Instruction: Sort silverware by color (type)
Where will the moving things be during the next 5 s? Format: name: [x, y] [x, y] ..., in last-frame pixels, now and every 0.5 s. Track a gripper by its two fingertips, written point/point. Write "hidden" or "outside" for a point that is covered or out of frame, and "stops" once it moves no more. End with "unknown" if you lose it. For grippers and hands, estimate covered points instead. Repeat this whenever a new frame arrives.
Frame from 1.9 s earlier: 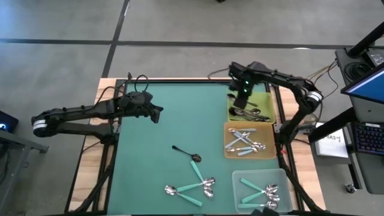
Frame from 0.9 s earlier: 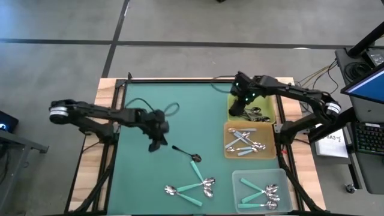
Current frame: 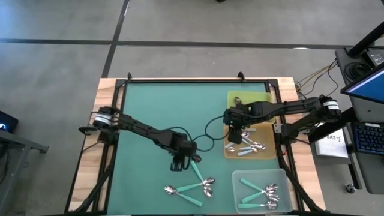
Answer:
black spoon: [188, 154] [188, 154] [188, 154] [188, 153] [188, 152] [183, 140] [186, 113] [191, 110] [195, 106] [197, 102] [197, 97]
robot's left gripper: [183, 154]/[183, 158] [187, 153]/[185, 158] [189, 150]/[187, 155] [190, 147]/[188, 152] [187, 153]/[187, 154] [184, 141]/[184, 141] [187, 114]/[187, 114] [194, 106]/[194, 106] [197, 107]/[197, 107] [196, 103]/[196, 103] [195, 104]/[196, 105]
robot's right gripper: [230, 130]/[232, 124] [230, 129]/[232, 123] [234, 130]/[235, 125] [237, 132]/[238, 127] [237, 132]/[238, 128] [236, 131]/[238, 128] [198, 113]/[200, 111] [194, 104]/[197, 102] [195, 100]/[199, 98] [197, 99]/[197, 99] [197, 94]/[197, 94]

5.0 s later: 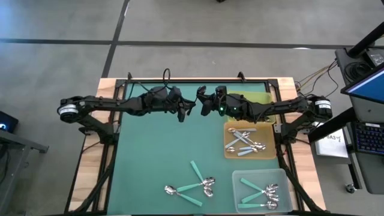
black spoon: [197, 97] [226, 89] [239, 98] [243, 106] stops
robot's left gripper: [195, 104]/[196, 105] [194, 106]/[195, 107] [194, 105]/[195, 106] [194, 104]/[194, 105] [189, 119]/[189, 119] [183, 162]/[182, 163] [180, 177]/[181, 179] [190, 177]/[187, 183] [193, 182]/[190, 187] [201, 173]/[198, 178] [197, 165]/[194, 170]
robot's right gripper: [197, 94]/[197, 94] [219, 81]/[219, 81] [243, 94]/[243, 94] [248, 106]/[248, 105] [237, 104]/[240, 101] [232, 117]/[235, 113] [230, 140]/[231, 135] [232, 150]/[233, 145] stops

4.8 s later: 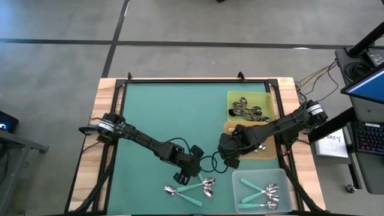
spoon with mint green handle: [202, 179] [201, 174] [201, 163] [198, 147] [192, 124] [184, 115] [184, 113] [183, 112] [187, 109] [191, 107] [208, 106]
spoon with mint green handle: [197, 185] [200, 181] [204, 174] stops
robot's left gripper: [199, 167]/[195, 172] [192, 165]/[190, 169] [192, 168]/[192, 170] [190, 151]/[192, 152] [190, 134]/[192, 134] [183, 126]/[185, 126] [181, 123]/[182, 123] [181, 122]/[183, 123] [185, 120]/[186, 121] [187, 117]/[189, 118] [191, 117]/[197, 121]
robot's right gripper: [232, 150]/[233, 146] [229, 151]/[231, 146] [229, 151]/[231, 146] [225, 145]/[227, 140] [190, 128]/[192, 124] [185, 115]/[188, 113] [185, 114]/[188, 112] [186, 113]/[188, 111] [186, 110]/[189, 108] [186, 109]/[187, 108] [190, 105]/[190, 104]

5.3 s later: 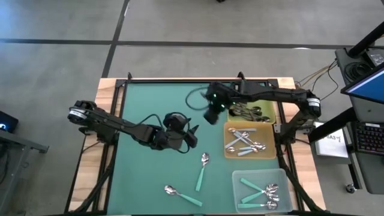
spoon with mint green handle: [218, 104] [236, 136] [252, 167] [260, 185] [260, 187] stops
spoon with mint green handle: [202, 172] [202, 172] [202, 172] [202, 172] [202, 172] [202, 172] [202, 172] [200, 172] [199, 172] [197, 172] [188, 163]
robot's left gripper: [192, 119]/[199, 124] [183, 120]/[189, 124] [184, 123]/[189, 127] [187, 146]/[192, 150] [194, 163]/[198, 168] [200, 162]/[204, 167] [200, 168]/[205, 171] [199, 172]/[203, 176] [201, 177]/[202, 178] [194, 173]/[195, 174] [185, 164]/[186, 165]
robot's right gripper: [208, 111]/[209, 111] [232, 147]/[233, 146] [252, 176]/[252, 175] [258, 193]/[258, 190] [259, 195]/[259, 188] [261, 195]/[261, 189] [261, 195]/[261, 189] [261, 194]/[261, 189] [258, 192]/[259, 187] [262, 194]/[263, 189] [262, 194]/[263, 189]

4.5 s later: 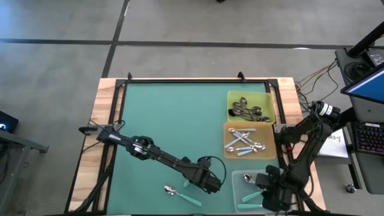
spoon with mint green handle: [197, 172] [188, 163] [182, 151] [185, 136] [187, 137] [188, 132] [188, 132] [204, 140] [219, 149] [230, 162] [239, 177]
robot's left gripper: [194, 173]/[195, 174] [185, 164]/[186, 165] [182, 155]/[182, 156] [186, 140]/[187, 141] [187, 140]/[188, 141] [189, 134]/[189, 135] [189, 133]/[189, 134] [189, 132]/[190, 134] [186, 139]/[187, 143] [188, 145]/[189, 148] [172, 182]/[171, 185]
robot's right gripper: [262, 194]/[263, 189] [262, 194]/[263, 189] [249, 182]/[251, 177] [216, 142]/[219, 140] [193, 130]/[196, 128] [185, 131]/[190, 129] [184, 130]/[187, 128] [187, 126]/[187, 126] [211, 142]/[211, 142] [243, 173]/[243, 173] [251, 184]/[253, 178]

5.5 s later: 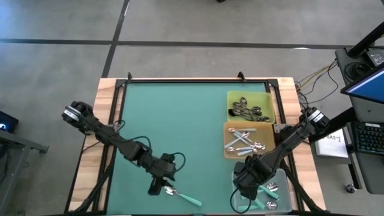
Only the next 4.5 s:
spoon with mint green handle: [183, 196] [183, 196] [183, 196] [183, 194] [182, 193] [181, 179] [173, 155] [169, 139] [175, 133] [181, 128]
robot's left gripper: [174, 182]/[172, 187] [178, 180]/[177, 184] [183, 191]/[182, 195] [184, 195]/[182, 199] [178, 188]/[177, 191] [177, 179]/[177, 179] [172, 157]/[172, 157] [168, 142]/[168, 142] [173, 135]/[173, 135] [182, 134]/[182, 134]
robot's right gripper: [251, 185]/[253, 178] [250, 184]/[252, 178] [250, 184]/[252, 178] [250, 184]/[252, 178] [250, 184]/[252, 178] [250, 184]/[252, 178] [237, 174]/[239, 169] [192, 150]/[196, 146] [184, 132]/[188, 130] [182, 126]/[187, 123]

